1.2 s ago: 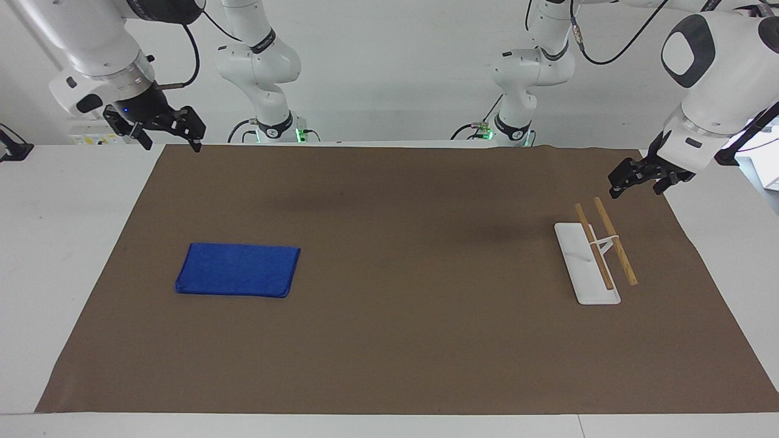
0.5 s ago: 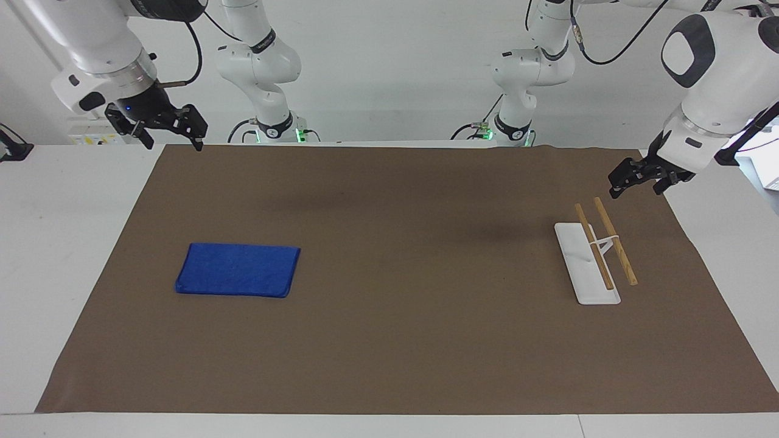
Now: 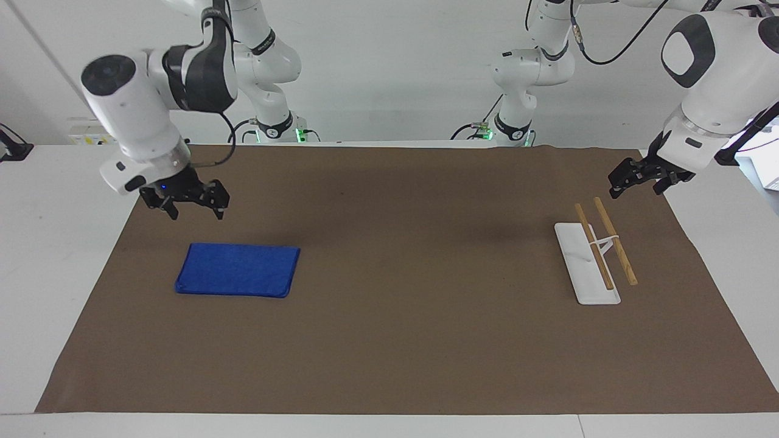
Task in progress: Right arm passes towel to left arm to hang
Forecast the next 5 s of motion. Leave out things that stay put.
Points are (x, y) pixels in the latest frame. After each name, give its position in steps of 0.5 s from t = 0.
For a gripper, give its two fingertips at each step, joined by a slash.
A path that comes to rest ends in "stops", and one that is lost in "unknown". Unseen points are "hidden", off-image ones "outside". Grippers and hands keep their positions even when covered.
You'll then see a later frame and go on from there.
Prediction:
blue towel: (239, 269) (239, 269) (239, 269) (237, 269) (248, 268) (303, 255) (377, 231) (412, 220) stops
robot's left gripper: (616, 195)/(657, 190) (616, 195)/(657, 190) (616, 195)/(657, 190) (616, 195)/(657, 190) (614, 198)/(656, 194) (597, 225)/(628, 210) (472, 228)/(489, 207) (442, 226)/(451, 201) (444, 224)/(449, 210) stops
robot's right gripper: (178, 218)/(220, 217) (211, 255)/(244, 255) (221, 265)/(249, 264) (229, 266)/(246, 265) (239, 263)/(242, 263) (286, 243)/(289, 243) (382, 217)/(385, 218) (408, 210)/(410, 212) stops

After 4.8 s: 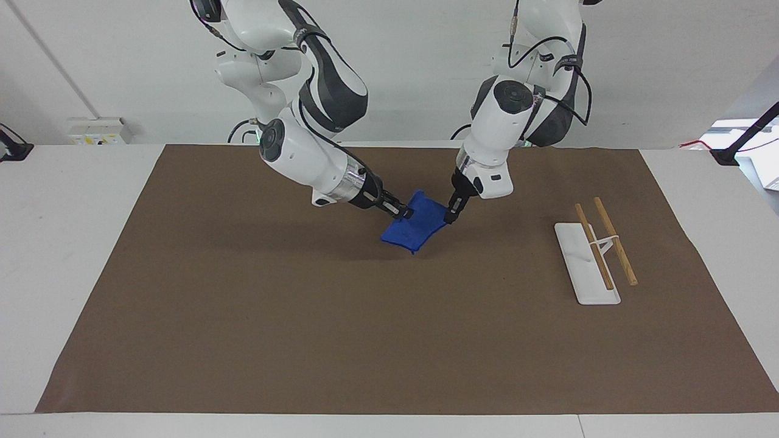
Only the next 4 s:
blue towel: (415, 223) (415, 222) (419, 236) (460, 242) (529, 241) (587, 240) (622, 258) (618, 259) (605, 264)
robot's left gripper: (447, 223)/(451, 214) (450, 219)/(450, 218) (451, 219)/(451, 219) (467, 214)/(467, 214) (554, 202)/(554, 202) (648, 221)/(648, 220) (695, 235)/(695, 234) (686, 239)/(687, 239) (673, 244)/(683, 233)
robot's right gripper: (408, 213)/(410, 215) (408, 213)/(410, 215) (397, 215)/(406, 221) (319, 232)/(352, 239) (197, 204)/(241, 207) (138, 138)/(188, 142) (153, 129)/(202, 132) (150, 131)/(199, 134) (149, 133)/(197, 136)

